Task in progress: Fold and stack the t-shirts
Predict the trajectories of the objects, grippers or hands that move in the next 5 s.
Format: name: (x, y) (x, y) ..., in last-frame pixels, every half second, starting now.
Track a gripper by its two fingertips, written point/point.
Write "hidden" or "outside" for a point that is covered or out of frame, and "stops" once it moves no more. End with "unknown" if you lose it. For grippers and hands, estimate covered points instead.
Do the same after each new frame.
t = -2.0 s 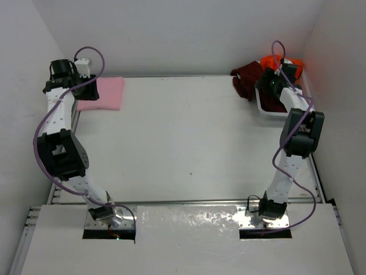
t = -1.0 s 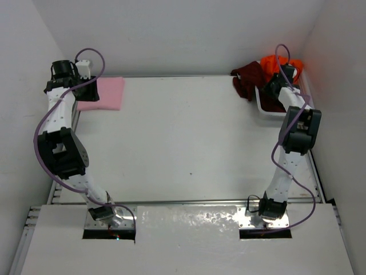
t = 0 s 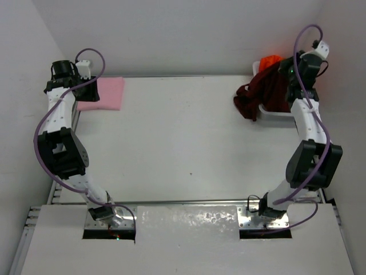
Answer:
dark red t-shirt: (267, 92) (273, 62) (230, 85) (180, 142) (177, 151) (182, 152) (186, 154) (183, 125) (179, 67) (174, 96) (179, 138)
robot's left gripper: (91, 97)/(100, 98) (92, 95)/(101, 96) (88, 90)/(98, 91) (86, 89)/(96, 90) (92, 112)/(101, 112) (141, 129)/(152, 135) (157, 126)/(166, 130) (169, 132)/(170, 132) (140, 52)/(141, 53) (181, 85)/(182, 86) (190, 116)/(191, 117)
robot's right gripper: (284, 60)/(284, 61) outside outside (218, 82)/(233, 85) (166, 129)/(181, 120) (190, 142)/(207, 134) (200, 142)/(200, 142) (199, 138)/(199, 138) (206, 65)/(206, 65) (192, 68)/(203, 67) (225, 95)/(234, 96)

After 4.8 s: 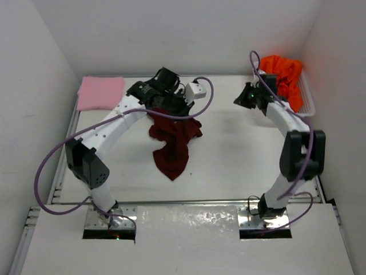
dark red t-shirt: (173, 136) (186, 139) (194, 142) (199, 143) (197, 137) (180, 84) (171, 62) (185, 118) (189, 121) stops
robot's left gripper: (189, 119)/(189, 120) (219, 119)/(219, 120) (187, 81)/(199, 92) (152, 136)/(164, 144) (167, 146)/(168, 147) (141, 72)/(142, 72) (125, 55)/(127, 57) (127, 115)/(132, 122) (154, 154)/(157, 162) (145, 156)/(151, 160) (150, 161)/(156, 165)
robot's right gripper: (234, 101)/(234, 101) (237, 102)/(250, 106) (241, 119)/(255, 123) (197, 175)/(213, 168) (199, 171)/(200, 171) (217, 89)/(217, 89) (236, 66)/(236, 66) (233, 124)/(233, 124) (233, 131)/(233, 131) (234, 135)/(234, 135) (235, 135)/(235, 135)

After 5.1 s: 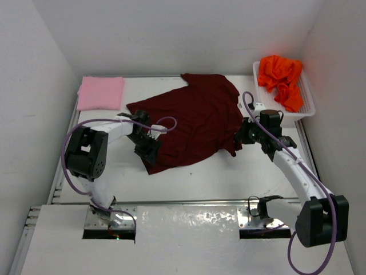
dark red t-shirt: (189, 121) (189, 121) (190, 115) (191, 71) (194, 102) (187, 139) (187, 139) (185, 138) (184, 133) (188, 121) (188, 121)
robot's left gripper: (149, 161)/(155, 165) (154, 165)/(157, 167) (152, 131)/(153, 132) (115, 19)/(116, 20) (123, 123)/(124, 124) (114, 178)/(115, 179) (85, 164)/(99, 179) (119, 121)/(123, 123) (130, 108)/(134, 109) (134, 96)/(141, 100) (115, 90)/(122, 95)
robot's right gripper: (235, 135)/(236, 135) (236, 135)/(236, 135) (239, 123)/(239, 123) (269, 28)/(269, 28) (238, 141)/(238, 141) (225, 183)/(238, 183) (236, 147)/(247, 148) (221, 113)/(221, 113) (221, 99)/(222, 100) (225, 86)/(231, 89) (227, 87)/(245, 90)

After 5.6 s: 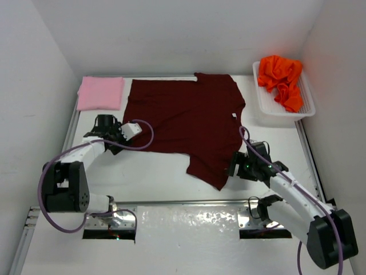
dark red t-shirt: (188, 121) (188, 121) (188, 121) (184, 133) (184, 128) (184, 123) (185, 126) (185, 131) (186, 136) (184, 135) (183, 135)
robot's left gripper: (115, 138)/(121, 148) (118, 136)/(124, 145) (120, 144)/(120, 145) (117, 166)/(117, 167) (116, 153)/(117, 154) (120, 136)/(121, 136) (110, 168)/(117, 181) (113, 134)/(118, 139) (119, 119)/(126, 122) (119, 112)/(129, 117) (122, 100)/(132, 105)
robot's right gripper: (226, 172)/(241, 176) (216, 176)/(223, 178) (227, 175)/(227, 175) (236, 181)/(236, 181) (235, 147)/(235, 148) (234, 128)/(234, 128) (236, 158)/(236, 158) (236, 165)/(236, 165) (238, 193)/(238, 193) (241, 160)/(253, 164) (242, 155)/(249, 157)

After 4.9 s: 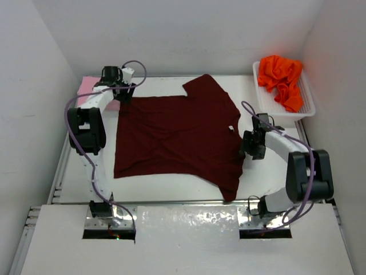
dark red t-shirt: (183, 135) (183, 135) (187, 129) stops
robot's left gripper: (119, 96)/(130, 101) (123, 99)/(133, 103) (123, 92)/(138, 96) (120, 95)/(124, 97) (120, 164)/(126, 169) (124, 158)/(129, 167) (123, 154)/(124, 155) (114, 162)/(115, 163) (112, 165)/(113, 166) (117, 145)/(118, 146) (112, 137)/(116, 139)
robot's right gripper: (241, 155)/(252, 158) (243, 146)/(243, 146) (248, 143)/(254, 146) (252, 143)/(262, 146) (234, 178)/(245, 181) (224, 181)/(234, 184) (232, 177)/(232, 178) (238, 177)/(238, 177) (238, 170)/(238, 170) (233, 139)/(234, 139) (232, 130)/(232, 130)

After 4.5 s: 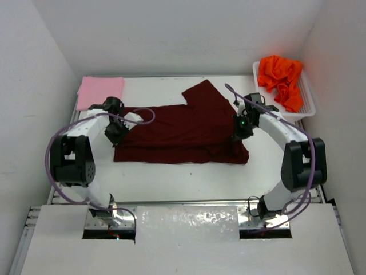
dark red t-shirt: (186, 131) (186, 129) (186, 128) (186, 128) (186, 128) (187, 130) (188, 141) stops
robot's left gripper: (117, 144)/(117, 145) (114, 139)/(116, 140) (112, 131)/(118, 134) (113, 127)/(120, 131) (112, 155)/(126, 159) (119, 153)/(120, 153) (111, 158)/(112, 158) (102, 152)/(117, 158) (121, 145)/(129, 152) (120, 138)/(128, 142) (157, 95)/(163, 104)
robot's right gripper: (234, 140)/(234, 140) (232, 130)/(232, 130) (231, 130)/(231, 130) (232, 123)/(243, 122) (238, 152)/(252, 154) (242, 153)/(242, 153) (245, 176)/(245, 176) (244, 175)/(253, 179) (247, 149)/(257, 153) (239, 149)/(245, 151) (236, 145)/(242, 147)

